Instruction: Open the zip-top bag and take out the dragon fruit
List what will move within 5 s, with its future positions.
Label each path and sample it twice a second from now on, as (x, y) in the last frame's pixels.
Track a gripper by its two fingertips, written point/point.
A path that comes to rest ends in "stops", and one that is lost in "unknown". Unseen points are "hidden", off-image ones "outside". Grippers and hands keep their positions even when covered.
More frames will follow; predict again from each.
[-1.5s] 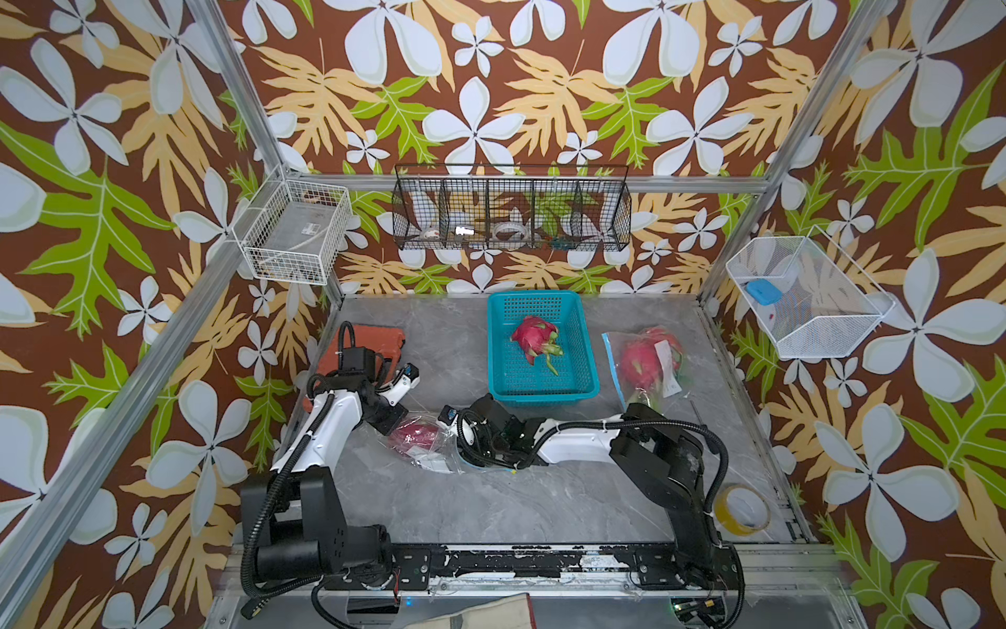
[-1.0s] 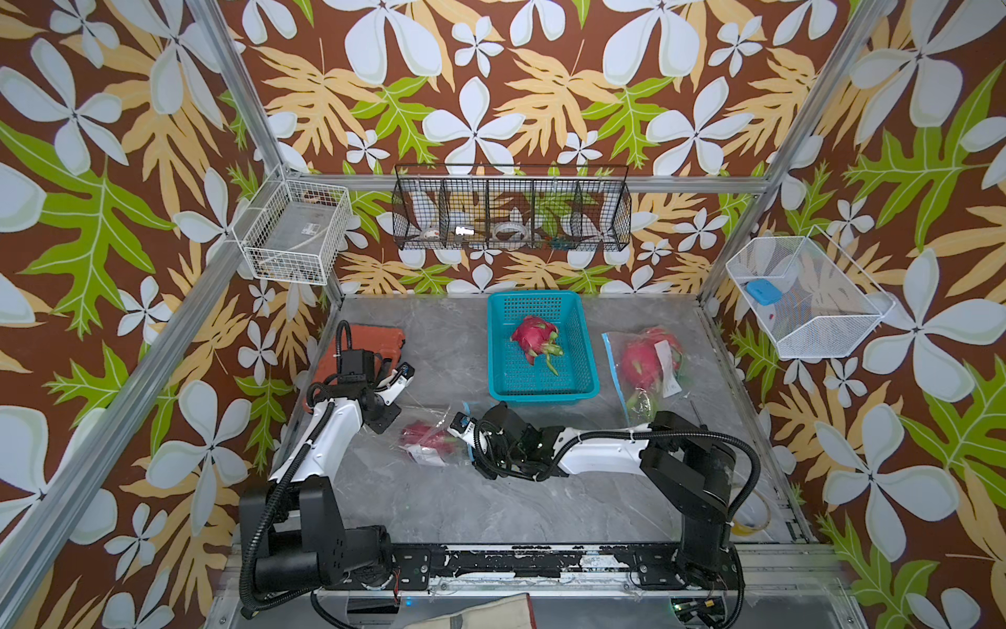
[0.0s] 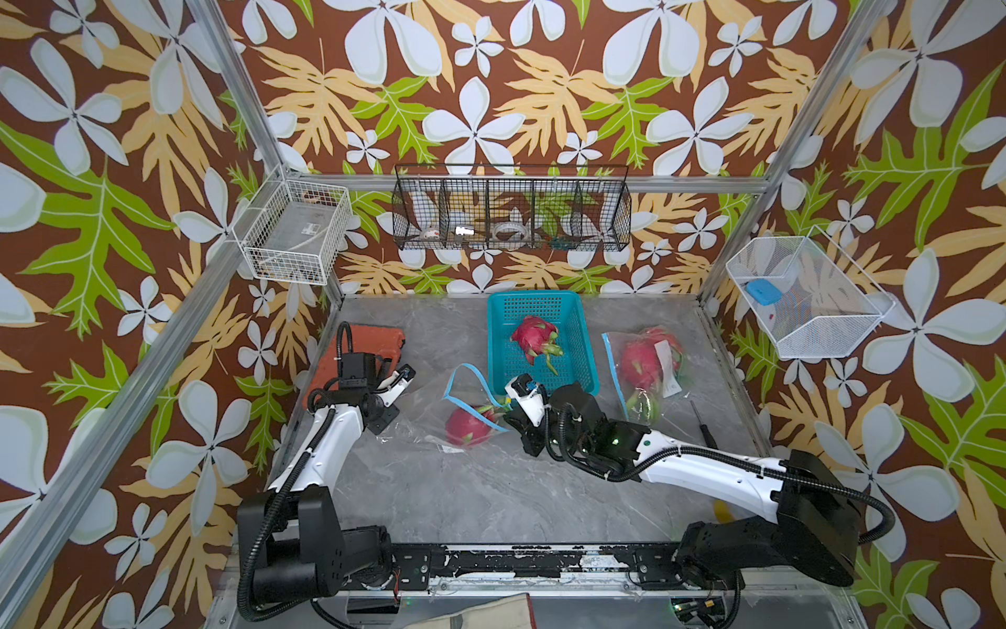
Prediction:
clear zip-top bag with blue seal: (446, 417) (457, 424) (467, 431) (441, 394) (424, 370) (423, 370) (423, 369) (428, 369) (435, 363) (433, 348) (428, 352)
pink dragon fruit: (472, 425) (472, 421) (473, 417) (460, 382) (451, 361) (451, 364) (454, 369) (489, 345) (535, 309) (522, 307) (508, 309)
robot's left gripper: (378, 407)/(380, 409) (398, 388)/(420, 411) (405, 408)/(423, 440) (416, 411)/(438, 453) (415, 402)/(440, 432) (426, 405)/(431, 411) (425, 400)/(426, 401) (424, 400)/(425, 401) (416, 370)/(417, 371) (401, 308)/(403, 309) (398, 335)/(399, 336)
robot's right gripper: (505, 418)/(505, 417) (492, 426)/(492, 426) (492, 431)/(492, 430) (464, 393)/(465, 393) (452, 374)/(453, 374) (452, 373)/(453, 373) (451, 387)/(452, 386) (483, 370)/(483, 370) (542, 324)/(543, 324) (512, 302)/(512, 302) (512, 330)/(512, 330)

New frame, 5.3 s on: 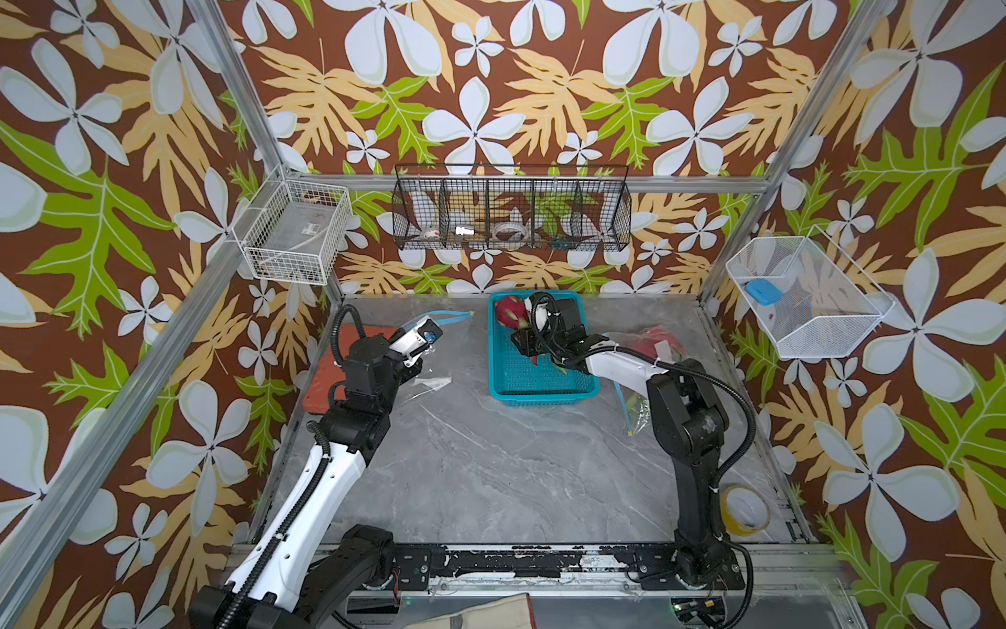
clear zip-top bag with blue seal: (424, 354) (435, 354) (450, 359) stops
clear zip-top bag with blue seal: (646, 371) (646, 371) (646, 371) (646, 369) (638, 372) (622, 388) (593, 408) (533, 411) (489, 399) (486, 402) (479, 408)
pink dragon fruit: (640, 368) hidden (640, 368) (640, 366) (631, 372) (614, 393) (583, 415) (525, 415) (484, 403) (482, 402) (475, 405)
red dragon fruit with green tips: (663, 351) (663, 351) (663, 351) (663, 351) (663, 351) hidden (603, 422) (544, 427) (498, 420) (496, 422) (490, 430)
robot's left gripper: (397, 330)/(399, 331) (381, 298)/(418, 323) (416, 302)/(447, 330) (411, 381)/(438, 405) (405, 378)/(434, 406) (413, 371)/(439, 405) (417, 392)/(442, 430) (428, 390)/(451, 430) (444, 380)/(464, 413) (451, 390)/(457, 399) (450, 403)/(451, 405)
robot's right gripper: (512, 337)/(527, 334) (548, 316)/(581, 307) (607, 373)/(643, 370) (615, 380)/(632, 379) (636, 356)/(637, 356) (634, 352)/(634, 353) (599, 379)/(600, 379) (516, 369)/(516, 369) (495, 356)/(495, 356) (488, 349)/(494, 356) (501, 367)/(516, 354)

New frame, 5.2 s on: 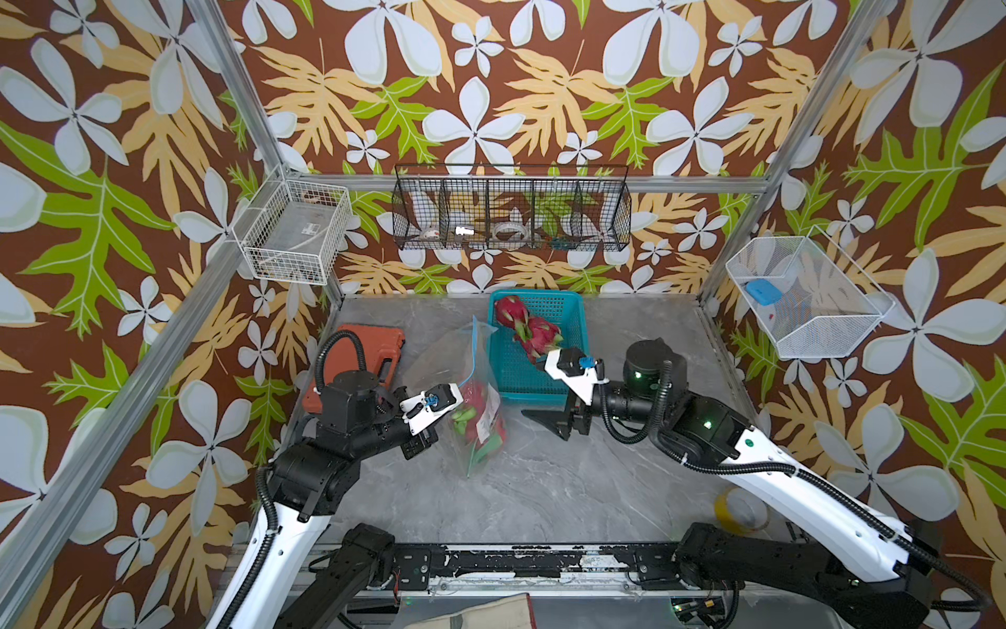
clear zip-top bag with blue seal: (476, 410) (472, 425) (457, 453) (436, 479) (435, 475) (431, 470) (446, 425) (459, 415) (473, 420) stops
pink dragon fruit: (473, 409) (468, 421) (453, 447) (433, 474) (430, 471) (429, 464) (443, 420) (461, 409) (475, 415) stops
red dragon fruit with green tips: (487, 434) (484, 444) (479, 457) (475, 468) (475, 466) (473, 462) (470, 451) (479, 453) (501, 447) stops
robot's left gripper: (452, 404)/(453, 406) (444, 408)/(445, 411) (439, 401)/(440, 404) (387, 401)/(409, 424) (377, 405)/(397, 423) (377, 382)/(407, 408) (389, 370)/(425, 402) (381, 378)/(412, 413) (400, 370)/(422, 405) (411, 396)/(420, 420) (416, 398)/(417, 403)
robot's right gripper: (522, 410)/(534, 368) (476, 396)/(465, 349) (454, 397)/(441, 369) (421, 420)/(409, 387) (403, 430)/(395, 403) (401, 410)/(401, 409) (458, 380)/(458, 379) (479, 380)/(479, 379) (501, 388)/(501, 387) (512, 391)/(512, 390) (514, 380)/(518, 365)

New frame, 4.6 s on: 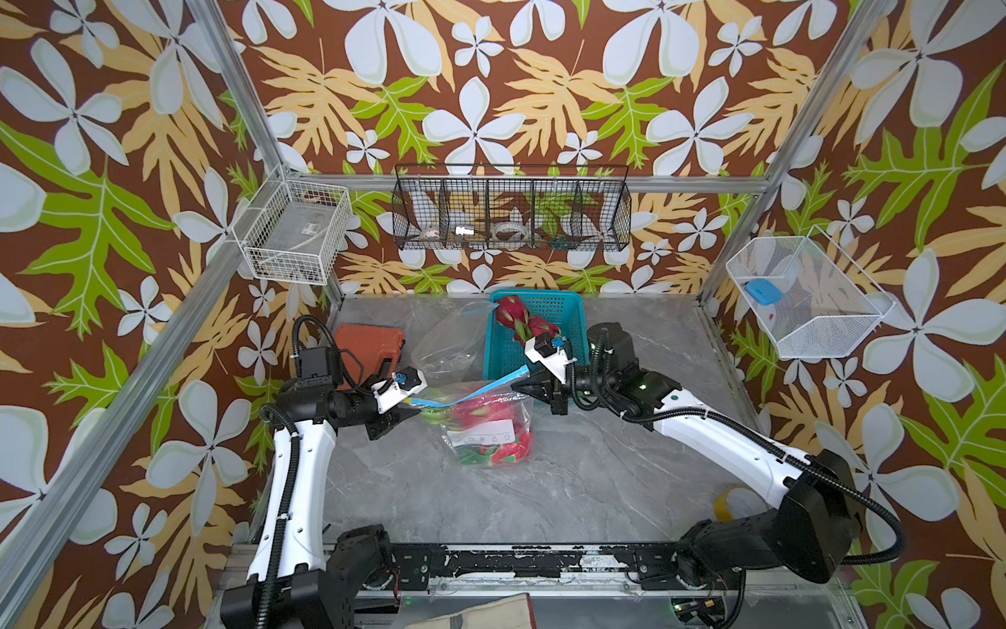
robot's left gripper: (412, 394)/(418, 411) (420, 395)/(421, 399) (426, 386)/(427, 390) (425, 378)/(433, 401) (431, 371)/(441, 398) (437, 382)/(440, 390) (442, 389)/(442, 391) (439, 387)/(440, 389) (433, 379)/(434, 381) (414, 371)/(415, 372) (403, 367)/(404, 368)
robot's right gripper: (512, 388)/(512, 387) (513, 381)/(520, 355) (471, 409)/(470, 372) (455, 388)/(455, 387) (475, 393)/(475, 392) (474, 389)/(474, 388) (462, 399)/(461, 373) (442, 389)/(442, 389) (479, 379)/(479, 377) (507, 385)/(508, 383) (529, 388)/(529, 386)

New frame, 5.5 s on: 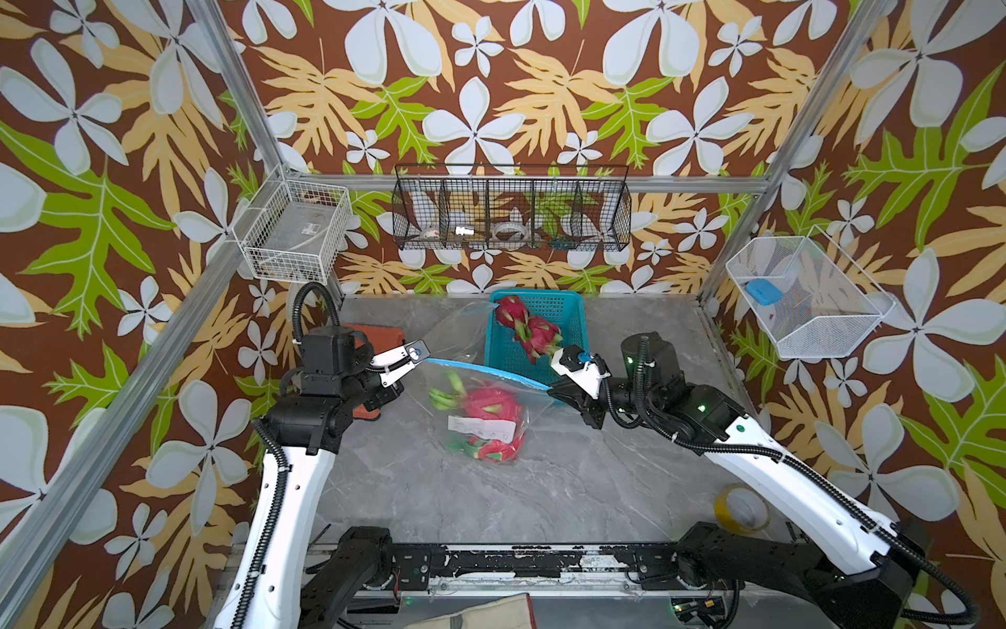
clear zip-top bag with blue seal: (481, 409) (461, 409) (456, 417) (451, 425) (447, 433) (445, 436) (445, 437) (443, 439) (443, 439) (446, 440) (450, 431)
pink dragon fruit: (486, 407) (462, 401) (457, 410) (452, 419) (452, 429) (453, 434) (453, 435) (451, 437) (451, 437) (454, 439) (452, 431)
robot's left gripper: (394, 360)/(395, 362) (417, 372)/(418, 373) (374, 376)/(394, 404) (374, 357)/(391, 381) (401, 385)/(412, 408) (404, 398)/(414, 422) (407, 414)/(415, 439) (407, 406)/(414, 426) (406, 410)/(413, 430) (408, 421)/(414, 441) (418, 397)/(428, 419)
robot's right gripper: (548, 393)/(550, 389) (495, 382)/(503, 350) (449, 370)/(465, 339) (459, 395)/(459, 392) (465, 410)/(465, 407) (466, 414)/(466, 411) (469, 417)/(468, 414) (471, 421)/(471, 418) (472, 421)/(472, 419) (471, 419)/(471, 416) (473, 387)/(473, 385)

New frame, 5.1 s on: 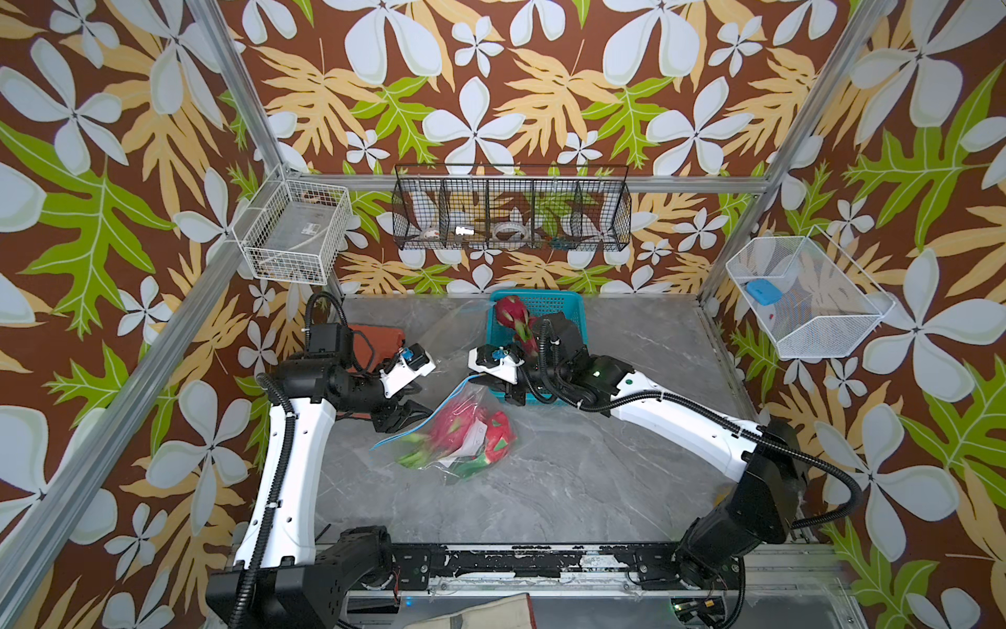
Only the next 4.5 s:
robot's left gripper: (420, 390)/(431, 413) (431, 409)/(432, 410) (428, 399)/(429, 401) (438, 404)/(439, 406) stops
robot's right gripper: (470, 381)/(470, 379) (471, 368)/(471, 365) (472, 391)/(485, 366) (460, 382)/(472, 377) (472, 401)/(479, 400) (464, 392)/(465, 392) (467, 391)/(467, 391) (463, 395)/(473, 391) (464, 386)/(469, 385) (463, 383)/(465, 383)

